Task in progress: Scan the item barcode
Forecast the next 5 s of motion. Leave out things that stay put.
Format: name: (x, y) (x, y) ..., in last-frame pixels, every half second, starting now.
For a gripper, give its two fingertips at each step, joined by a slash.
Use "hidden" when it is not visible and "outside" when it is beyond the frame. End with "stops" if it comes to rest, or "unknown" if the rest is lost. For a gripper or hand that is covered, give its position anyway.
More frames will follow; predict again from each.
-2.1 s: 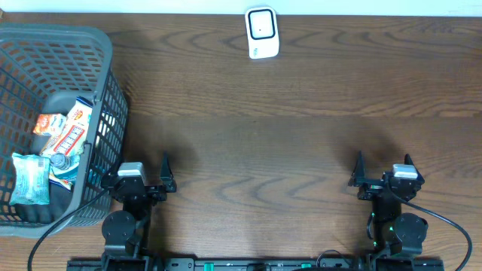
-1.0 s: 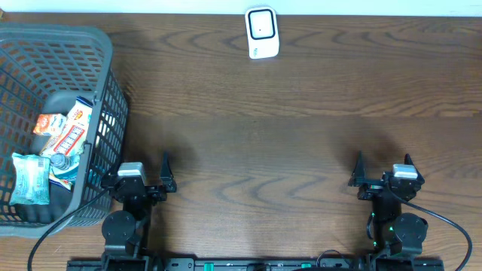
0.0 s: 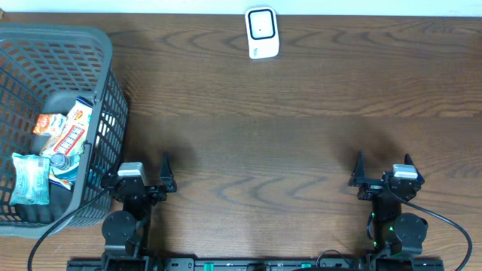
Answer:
robot's left gripper: (123, 155)/(164, 153) (123, 155)/(164, 153) (128, 154)/(169, 155) (174, 156)/(207, 177) (174, 143)/(207, 171) (212, 155)/(227, 183) (221, 126)/(219, 182) (129, 60)/(130, 67) (32, 48)/(26, 40) outside outside

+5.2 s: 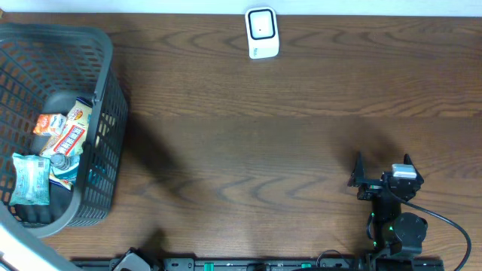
blue mouthwash bottle: (66, 167) (66, 167) (66, 167) (66, 167) (66, 167) (66, 167) (66, 167) hidden hidden (50, 150) (40, 123)
robot's left gripper: outside outside (12, 129)/(27, 79) (28, 158)/(44, 110) (48, 182)/(40, 138) (67, 191)/(57, 154) (72, 185)/(61, 149) (75, 181)/(66, 154) (68, 173)/(67, 162) (47, 161)/(45, 146) (2, 154)/outside

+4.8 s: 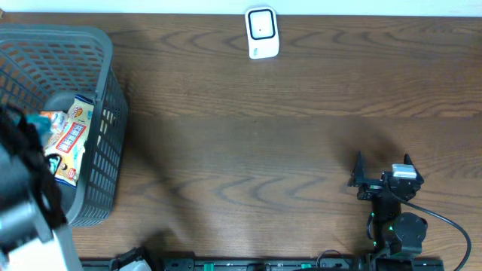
blue mouthwash bottle: (30, 131) (54, 110) (160, 99) (236, 131) (268, 146) (285, 151) (301, 159) stops
robot's left gripper: (14, 152)/(9, 135) (48, 130)/(44, 115) (150, 103)/(156, 91) (230, 124)/(241, 118) (259, 135)/(270, 131) (260, 139)/(279, 135) (244, 150)/(267, 145) (236, 156)/(263, 152) (228, 133)/(266, 130) (158, 101)/(202, 87) (56, 101)/(90, 63)

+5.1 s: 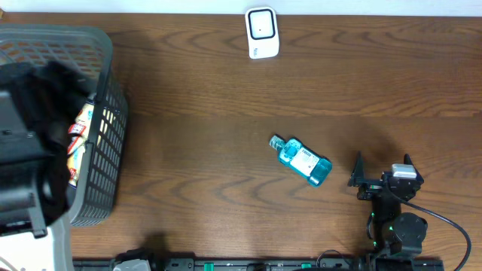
yellow and white snack bag: (69, 140) (69, 140) (69, 140) (70, 139) (68, 136) (68, 134) (69, 134) (69, 134) (67, 136) (47, 118) (33, 71)
robot's left gripper: (38, 113)/(66, 69) (23, 167)/(25, 121) (57, 178)/(58, 144) (85, 177)/(75, 152) (87, 175)/(78, 152) (69, 167)/(59, 137) (63, 158)/(49, 127) (86, 159)/(71, 130) (75, 144)/(75, 142) (55, 134)/(55, 131) outside

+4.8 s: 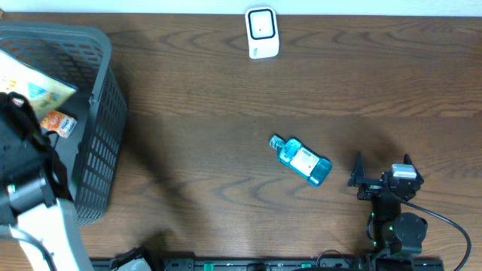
yellow and white snack bag: (21, 87) (50, 47) (164, 103) (231, 130) (255, 147) stops
robot's left gripper: (6, 121)/(5, 118) (37, 44)/(39, 43) (170, 99)/(171, 101) (243, 120)/(244, 120) (249, 142)/(251, 143) (233, 142)/(259, 150) (230, 118)/(266, 130) (198, 103)/(241, 113) (82, 70)/(136, 52) outside/(7, 88) (4, 169)/(23, 129)

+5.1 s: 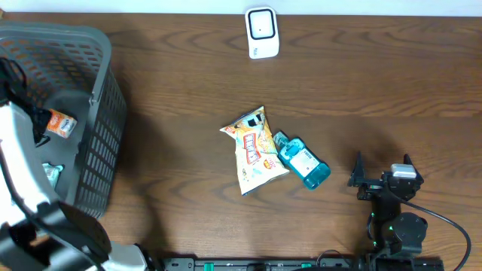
light teal wipes packet: (38, 187) (39, 190) (39, 190) (38, 191) (37, 193) (37, 194) hidden (71, 88) (196, 85) (282, 120) (316, 143)
robot's left gripper: (11, 171)/(31, 133) (30, 189)/(48, 157) (37, 190)/(51, 158) (39, 194)/(51, 163) (41, 188)/(41, 186) (45, 182)/(45, 180) (30, 132)/(31, 129) (43, 88)/(44, 86) (212, 89)/(214, 89) (306, 128)/(308, 129) (309, 146)/(318, 150)

